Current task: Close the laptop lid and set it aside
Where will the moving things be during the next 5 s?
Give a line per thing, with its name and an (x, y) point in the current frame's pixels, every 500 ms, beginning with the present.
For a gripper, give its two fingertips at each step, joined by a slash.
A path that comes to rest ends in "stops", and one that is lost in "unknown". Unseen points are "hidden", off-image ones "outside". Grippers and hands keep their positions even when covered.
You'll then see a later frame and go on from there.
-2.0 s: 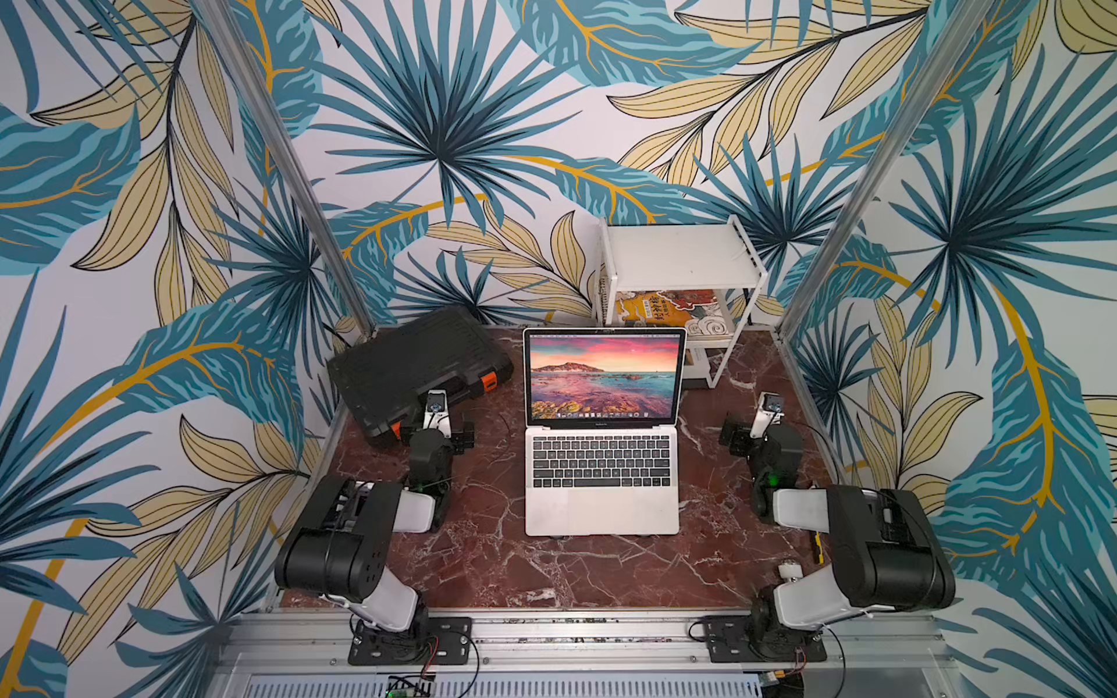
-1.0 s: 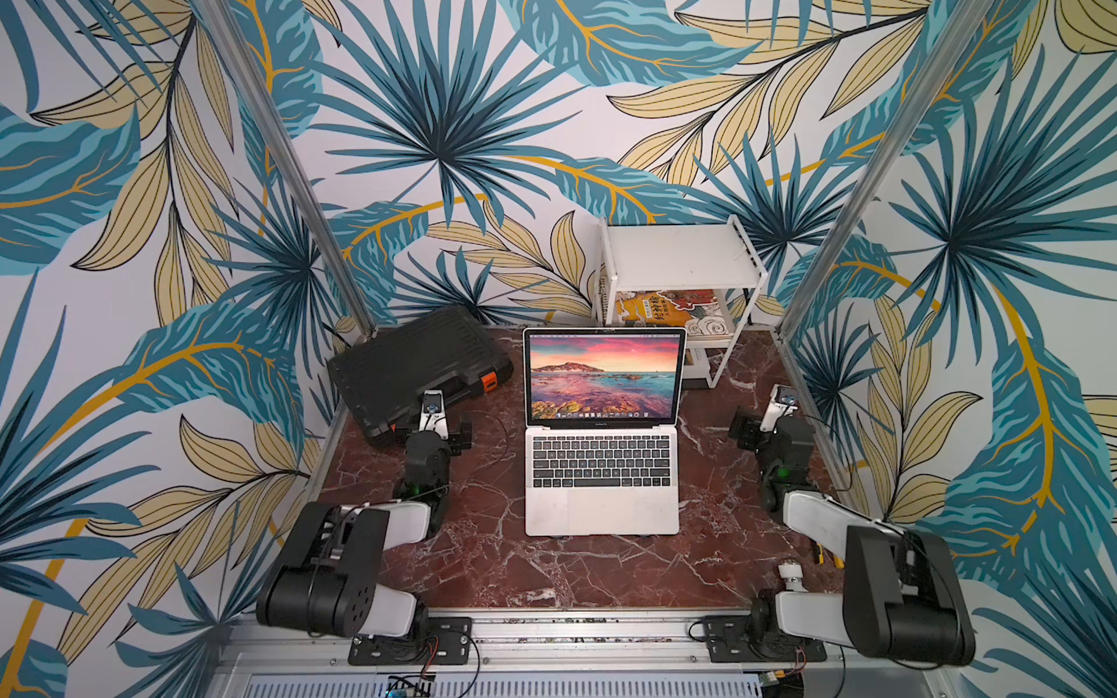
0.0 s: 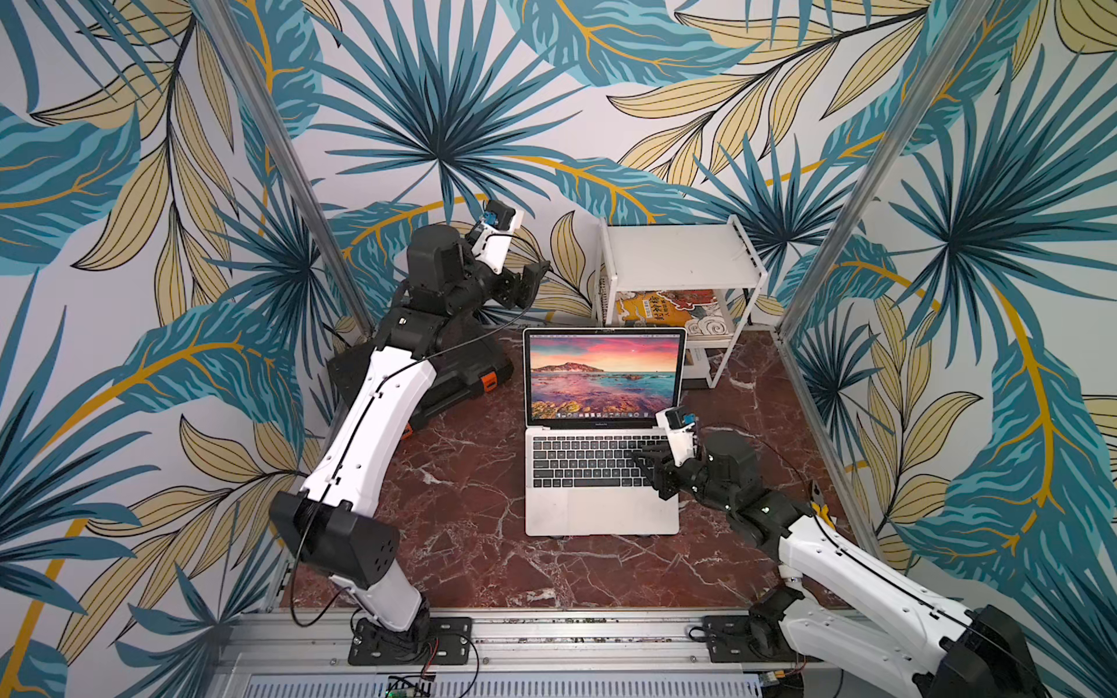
silver laptop: (602, 431) (602, 431) (602, 431) (602, 431) (602, 432) (603, 435) (604, 438) (604, 442) (604, 447) (605, 454) (605, 467)
robot's left gripper: (512, 242)/(548, 265) (569, 266)/(578, 274) (574, 294)/(575, 295) (578, 303)/(579, 304) (586, 316)/(586, 317) (590, 324)/(590, 324) (590, 328)/(590, 328) (593, 343)/(593, 343) (591, 345)/(592, 345) (592, 354)/(592, 355) (598, 376)/(598, 377)
robot's right gripper: (634, 455)/(644, 450) (620, 461)/(621, 461) (614, 462)/(615, 462) (612, 463)/(612, 463) (615, 461)/(615, 460) (617, 456)/(617, 456) (622, 454)/(622, 453) (626, 452)/(627, 452) (635, 452)/(635, 452) (701, 457)/(702, 457) (766, 421)/(766, 421)

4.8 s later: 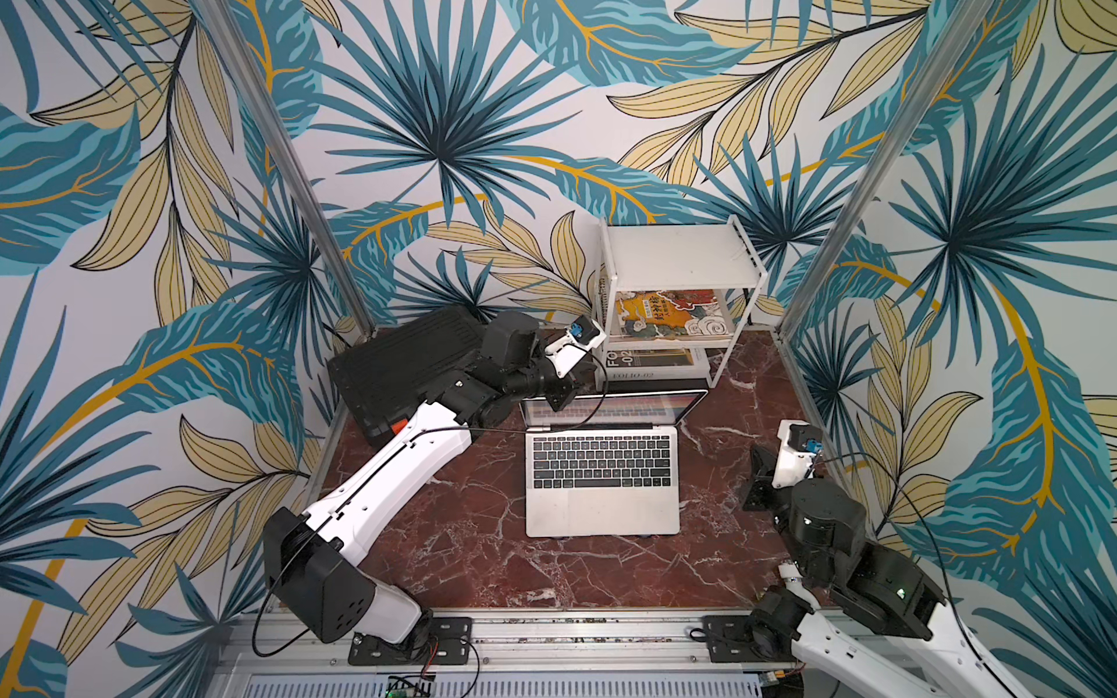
robot's left gripper: (596, 369)/(596, 370) (606, 387)/(606, 387) (607, 412)/(607, 413) (603, 404)/(606, 409) (589, 381)/(609, 406) (570, 396)/(601, 425) (554, 424)/(584, 453) (541, 448)/(571, 474) (541, 446)/(572, 469) (542, 445)/(572, 467) (506, 423)/(544, 443)
robot's right gripper: (753, 446)/(754, 446) (738, 400)/(738, 400) (678, 392)/(678, 391) (653, 401)/(654, 401) (638, 428)/(639, 427) (637, 441)/(638, 441) (637, 464)/(638, 464) (636, 472)/(636, 472) (633, 475)/(633, 475) (633, 471)/(634, 471) (651, 451)/(669, 447)

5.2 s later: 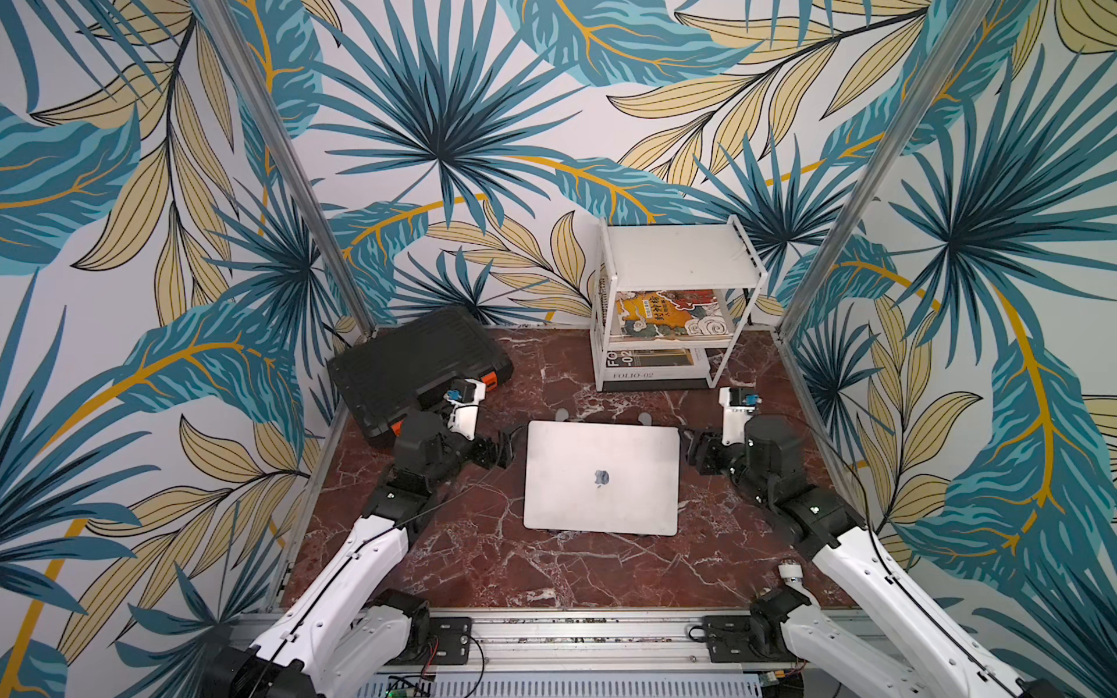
robot's left gripper: (486, 409)/(524, 423) (488, 419)/(508, 419) (507, 447)/(523, 447) (518, 455)/(537, 458) (529, 462)/(543, 463) (537, 461)/(543, 462) (539, 461)/(543, 462) (540, 461)/(544, 462) (537, 461)/(542, 461) (537, 452)/(541, 452) (536, 442)/(540, 442)
robot's right gripper: (681, 428)/(708, 429) (695, 429)/(702, 444) (688, 445)/(696, 451) (674, 458)/(681, 464) (670, 456)/(676, 461) (663, 462)/(668, 467) (662, 465)/(666, 469) (664, 466)/(667, 469) (664, 466)/(667, 468) (667, 459)/(669, 462) (668, 450)/(669, 454)

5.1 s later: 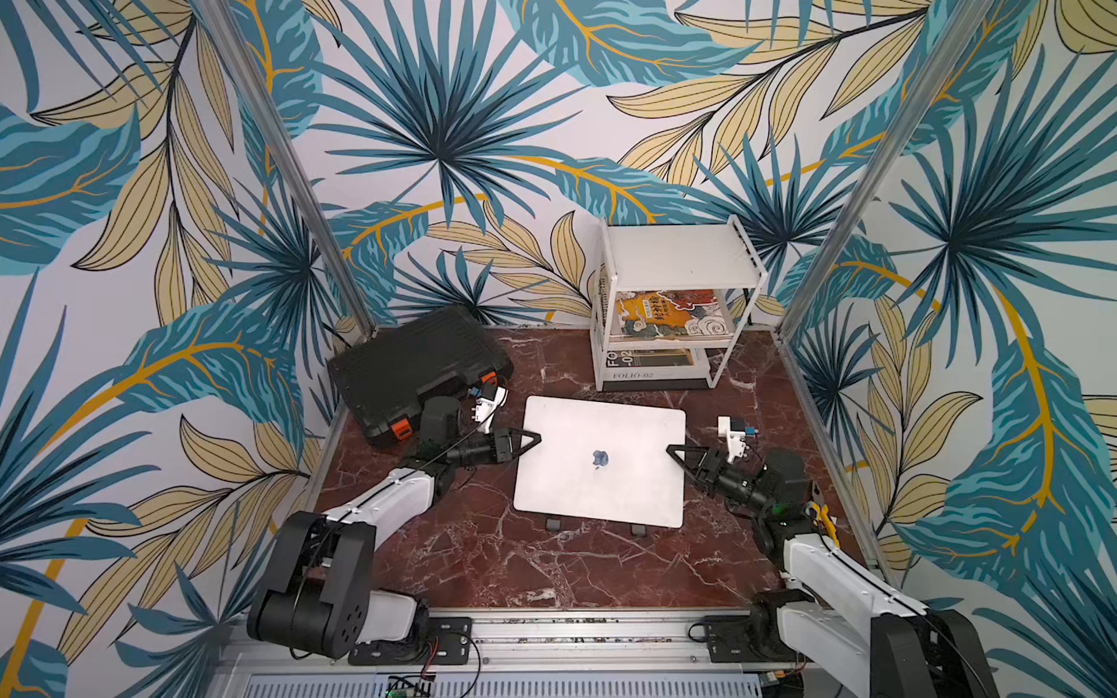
silver laptop: (600, 461) (602, 454) (602, 450) (599, 442) (600, 413) (607, 370) (655, 279) (662, 245) (669, 235) (683, 228) (685, 236)
robot's left gripper: (536, 440)/(541, 439) (542, 429)/(546, 428) (540, 425)/(544, 424) (533, 408)/(541, 407) (538, 396)/(538, 393) (543, 358)/(545, 357) (592, 260)/(595, 255) (590, 230)/(598, 223) (589, 227)/(599, 220) (589, 245)/(598, 239) (591, 246)/(599, 240)
robot's right gripper: (668, 448)/(669, 453) (660, 441)/(660, 446) (658, 439)/(658, 441) (654, 425)/(654, 427) (655, 398)/(655, 400) (666, 358)/(666, 360) (717, 270)/(717, 273) (712, 238)/(710, 242) (722, 219)/(721, 223) (729, 218)/(728, 222) (729, 227)/(728, 235)

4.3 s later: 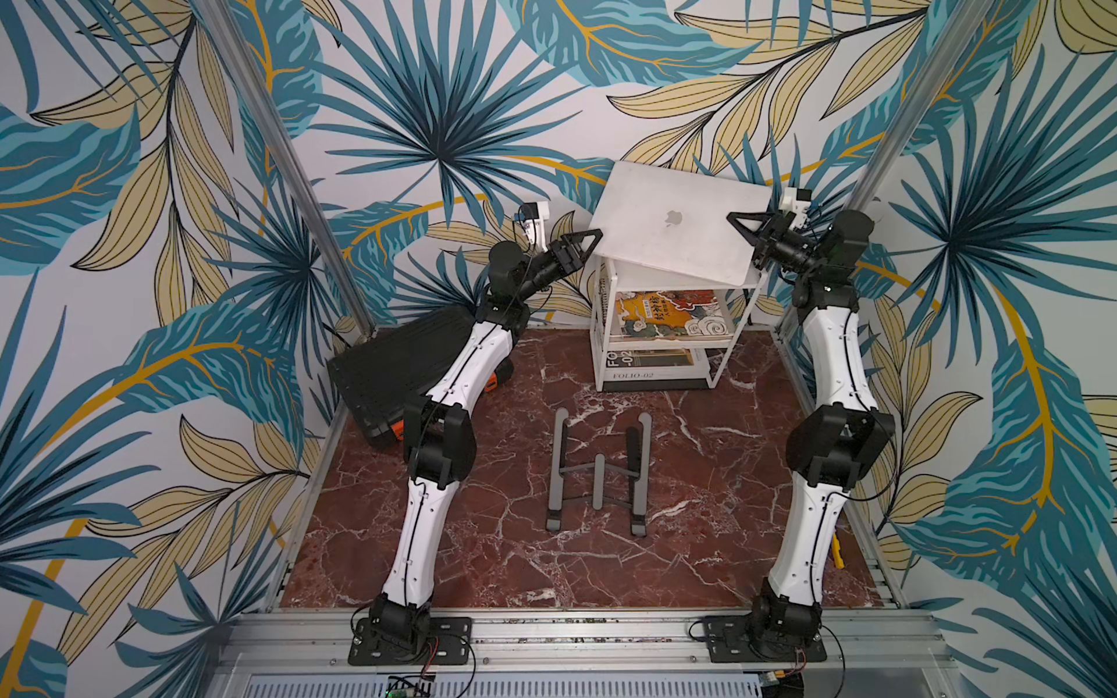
silver laptop: (682, 225) (684, 233) (685, 240) (692, 245) (698, 247) (702, 251) stops
robot's left gripper: (590, 240)/(600, 233) (589, 245)/(598, 240) (594, 247)/(601, 241) (598, 245)/(603, 241) (602, 248)/(607, 244) (602, 249)/(608, 245) (602, 249)/(607, 245) (601, 252)/(606, 247) (593, 250)/(600, 248) (600, 265)/(611, 266) (600, 266)/(611, 267)
robot's right gripper: (730, 216)/(728, 221) (728, 225)/(727, 230) (734, 226)/(731, 240) (753, 232)/(750, 247) (758, 234)/(755, 249) (762, 234)/(760, 257) (765, 237)/(764, 258) (777, 245)/(777, 268) (780, 247)/(780, 272) (774, 266)/(776, 282) (778, 269)/(779, 274)

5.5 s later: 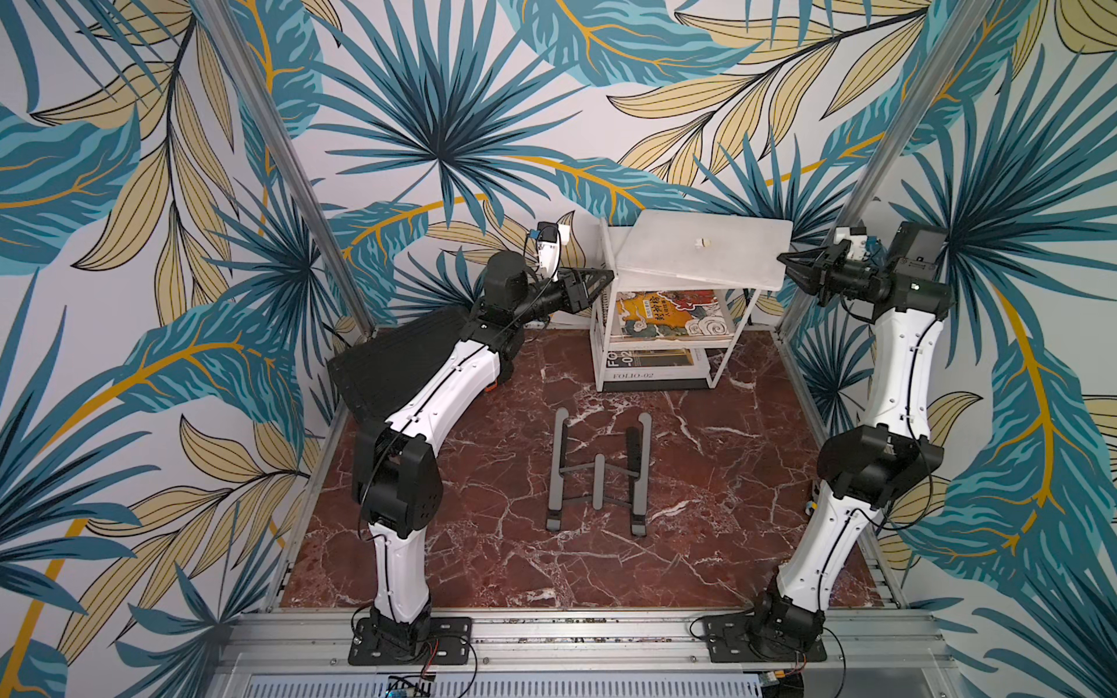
robot's left gripper: (600, 273)/(611, 275) (601, 277)/(611, 279) (601, 280)/(611, 281) (599, 282)/(610, 283) (580, 274)/(598, 278) (569, 283)/(588, 286) (569, 283)/(588, 286) (568, 291)/(586, 294) stops

